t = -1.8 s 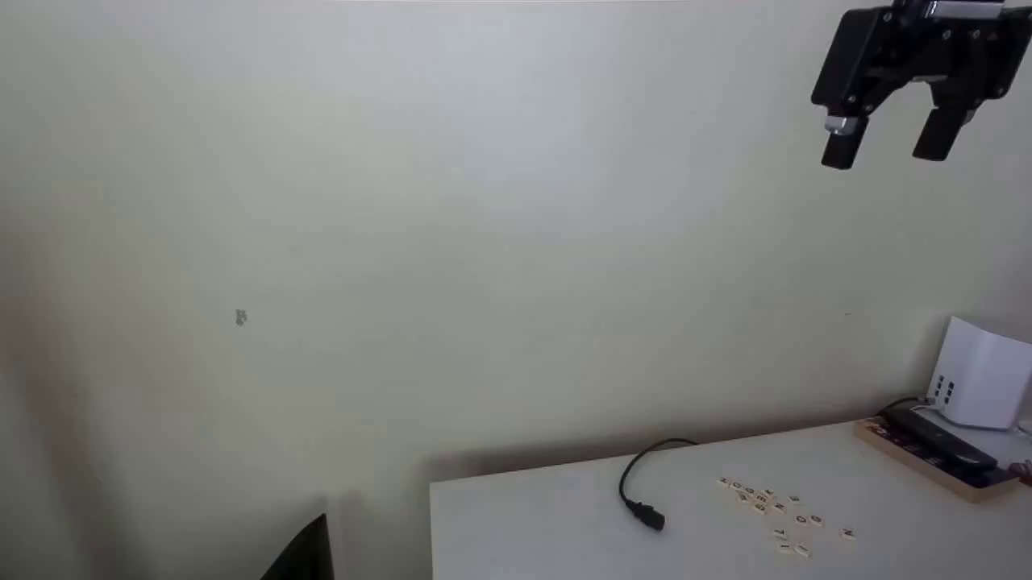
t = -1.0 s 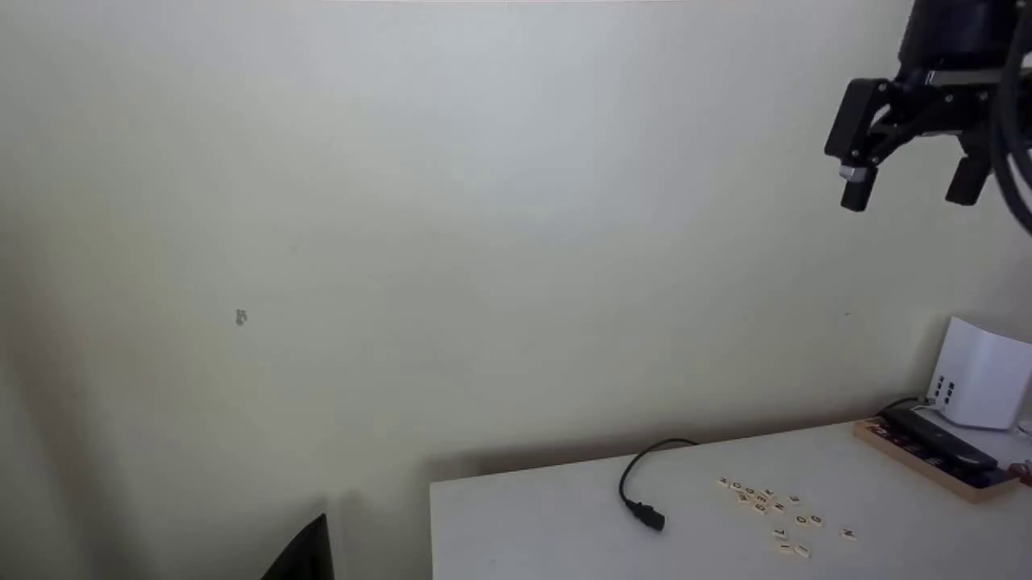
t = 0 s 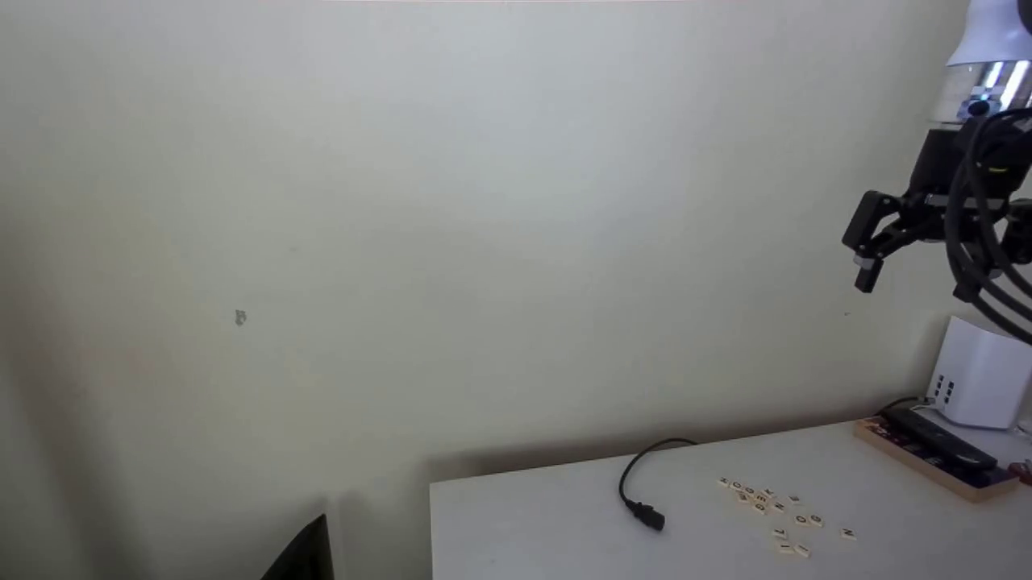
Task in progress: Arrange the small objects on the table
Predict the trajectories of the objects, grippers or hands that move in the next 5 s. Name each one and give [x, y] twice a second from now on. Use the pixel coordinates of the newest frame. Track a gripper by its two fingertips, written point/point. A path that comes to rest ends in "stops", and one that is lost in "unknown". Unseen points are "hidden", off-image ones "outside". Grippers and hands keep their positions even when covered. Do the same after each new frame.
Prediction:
gripper: [959, 297]/[866, 289] [959, 298]/[866, 291] [937, 349]/[859, 351] [902, 393]/[835, 395] [899, 405]/[833, 407] [907, 425]/[838, 424] [891, 453]/[823, 448] [863, 467]/[800, 462] [845, 476]/[787, 474] [833, 486]/[783, 491] [831, 498]/[794, 506]

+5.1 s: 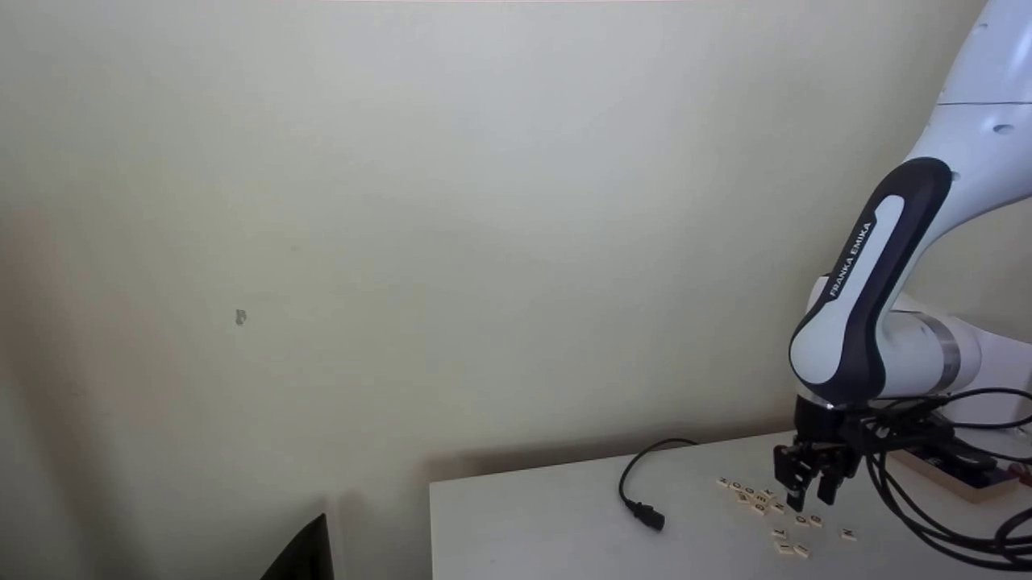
gripper: [825, 501]/[795, 508] [816, 513]/[811, 515] [819, 520]/[819, 520] [815, 516]/[815, 516] [818, 519]/[818, 519] [818, 519]/[817, 519] [822, 522]/[822, 522] [816, 515]/[815, 515] [809, 513]/[808, 513] [802, 517]/[802, 517] [806, 523]/[805, 523]

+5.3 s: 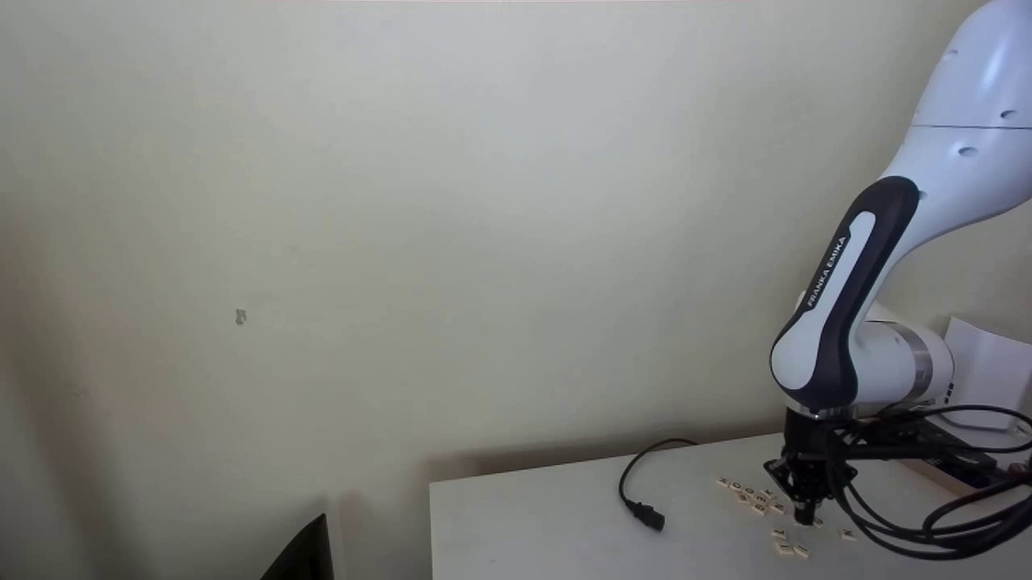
cream letter tile: [801, 520] [797, 514] [801, 509] [807, 506] [813, 507] [816, 509] [822, 514] stops
gripper: [805, 522]/[804, 522] [797, 514]/[796, 514] [804, 508]/[803, 508] [809, 505]/[809, 505] [816, 508]/[816, 508] [819, 509]/[818, 509] [826, 515]/[826, 515] stops

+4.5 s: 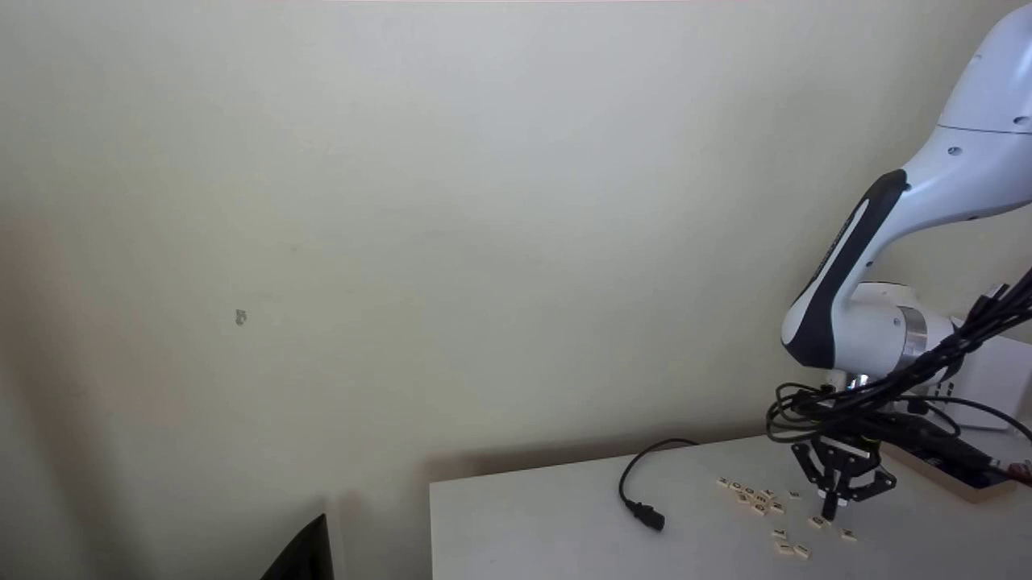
gripper: [832, 518]/[831, 518] [831, 518]/[830, 518] [828, 513]/[827, 512] [836, 514]/[835, 514] [852, 525]/[851, 524] [846, 522]/[845, 522] [853, 530]/[853, 530] [851, 535]/[850, 535] [853, 532]/[852, 532] [860, 526]/[859, 526] [851, 518]/[851, 518]

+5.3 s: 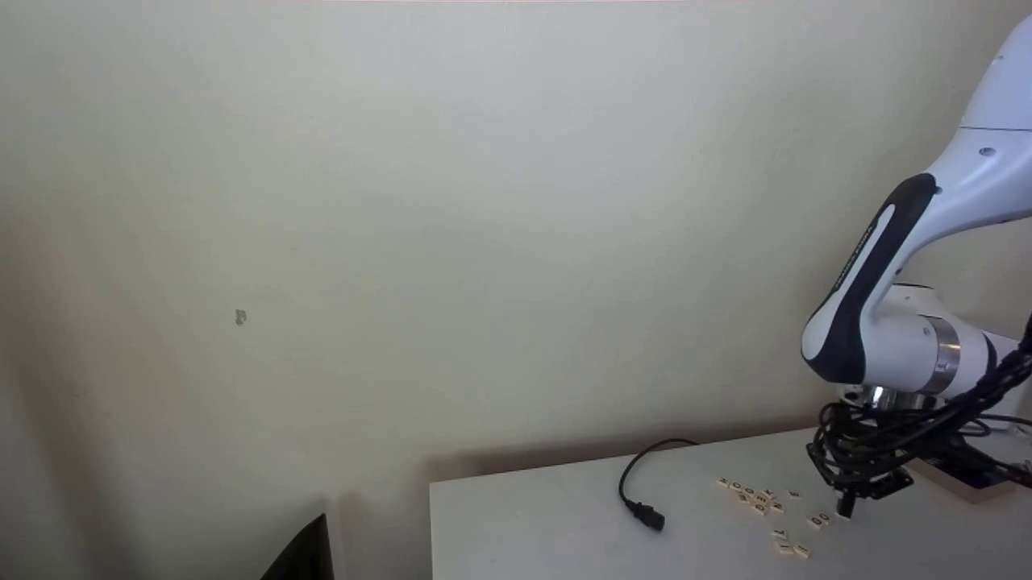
gripper: [846, 515]/[846, 515] [841, 515]/[841, 514] [837, 514]/[837, 514] [833, 514]/[833, 513] [831, 513]/[831, 513] [831, 513]/[830, 512] [819, 495]/[818, 495] [807, 479]/[806, 479] [812, 478]/[811, 478] [809, 482]/[808, 482] [802, 490]/[801, 490]

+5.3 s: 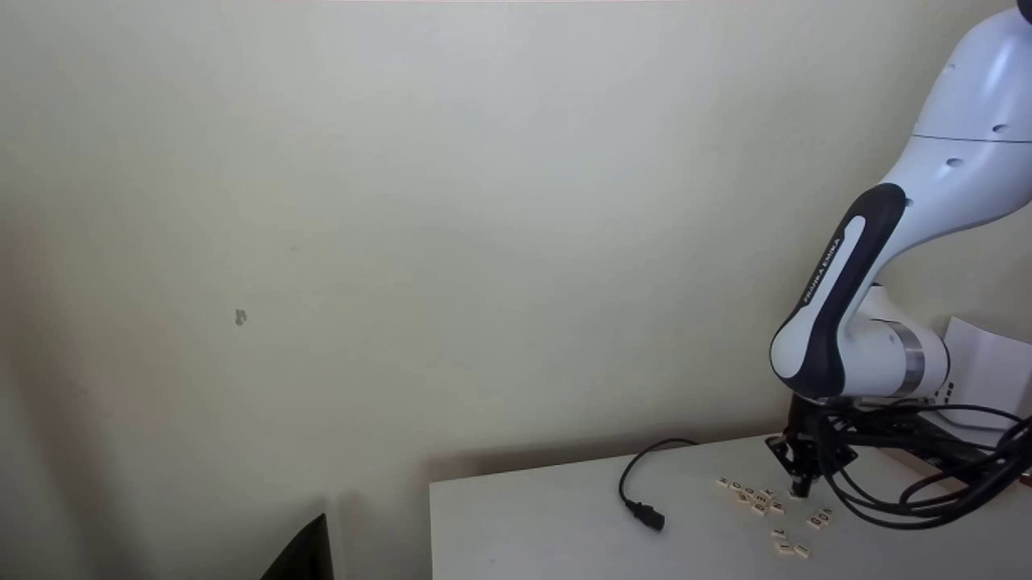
cream letter tile: [795, 495] [800, 495] [811, 495] [817, 498] [823, 502] [828, 505] [833, 507] stops
gripper: [801, 494]/[801, 494] [808, 495]/[807, 495] [819, 496]/[818, 496] [828, 502]/[828, 501] [834, 506]/[833, 506] [837, 507]/[836, 507] [840, 508]/[840, 508] stops

